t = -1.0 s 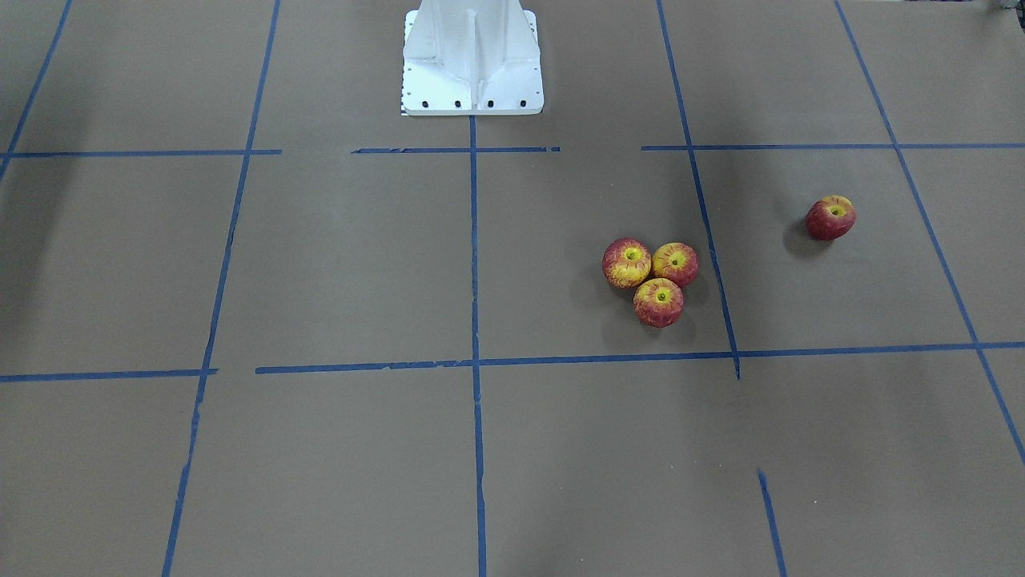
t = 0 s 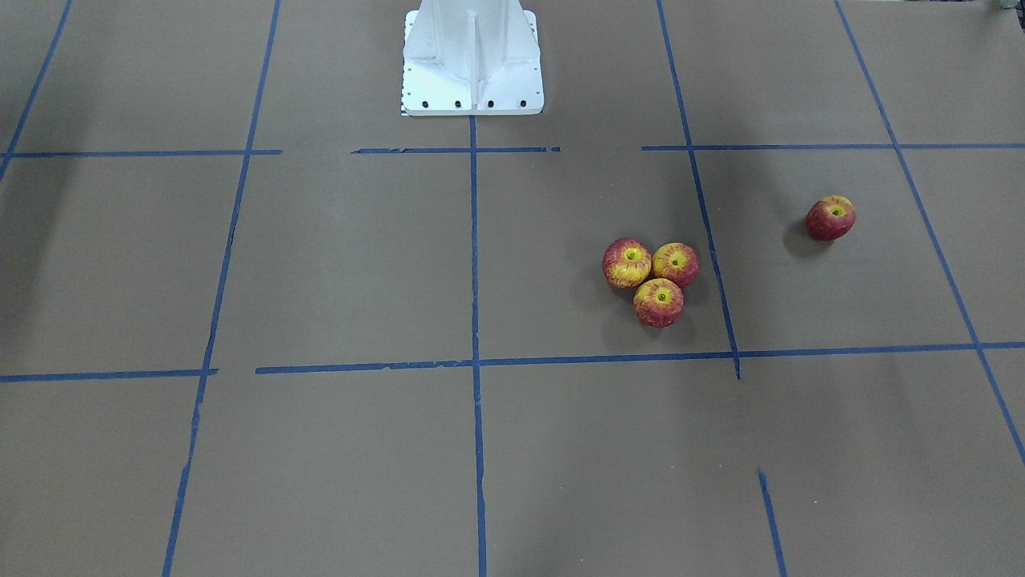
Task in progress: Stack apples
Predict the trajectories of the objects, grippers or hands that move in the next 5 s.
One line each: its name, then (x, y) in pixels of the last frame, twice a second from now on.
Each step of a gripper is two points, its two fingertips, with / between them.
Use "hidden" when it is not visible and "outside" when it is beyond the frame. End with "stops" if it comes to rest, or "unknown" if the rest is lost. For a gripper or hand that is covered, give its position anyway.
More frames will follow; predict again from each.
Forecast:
red apple: (830, 218) (830, 218) (830, 218) (830, 217) (830, 215) (827, 215) (825, 216) (806, 216) (785, 217) (718, 236) (672, 244)
robot's left gripper: outside (952, 225)/(899, 217) (877, 221)/(828, 219) (855, 218)/(807, 218) (853, 218)/(804, 220) (856, 212)/(808, 215) (853, 211)/(805, 214) (841, 213)/(802, 214) (800, 216)/(763, 214) (734, 232)/(694, 232) (682, 240)/(642, 241)

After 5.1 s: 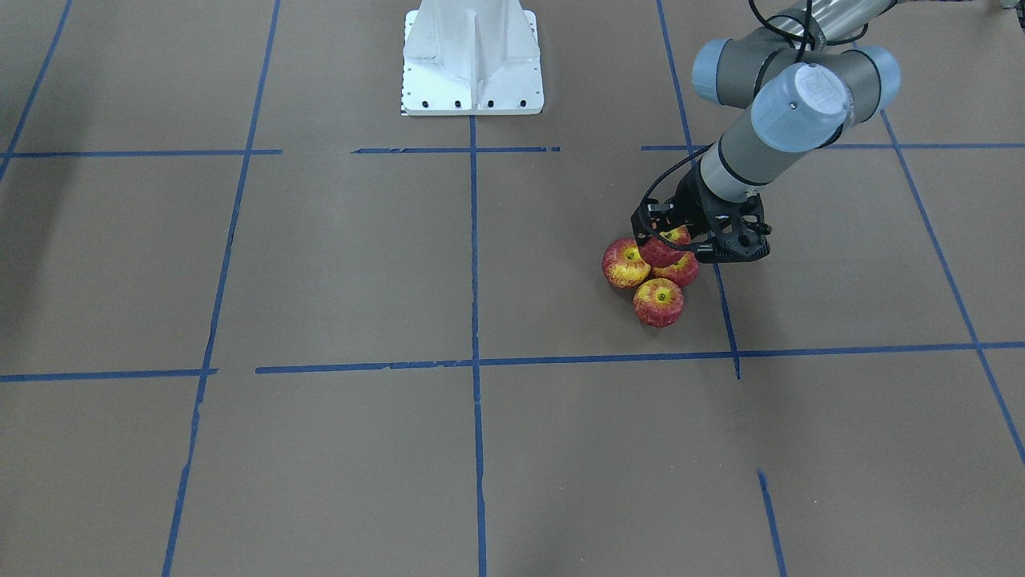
robot's left gripper: (680, 242)/(640, 243) (681, 250)/(640, 252) (681, 251)/(641, 253) (689, 250)/(637, 252) (695, 245)/(641, 247) (767, 220)/(708, 221) (952, 200)/(883, 196) outside outside outside outside

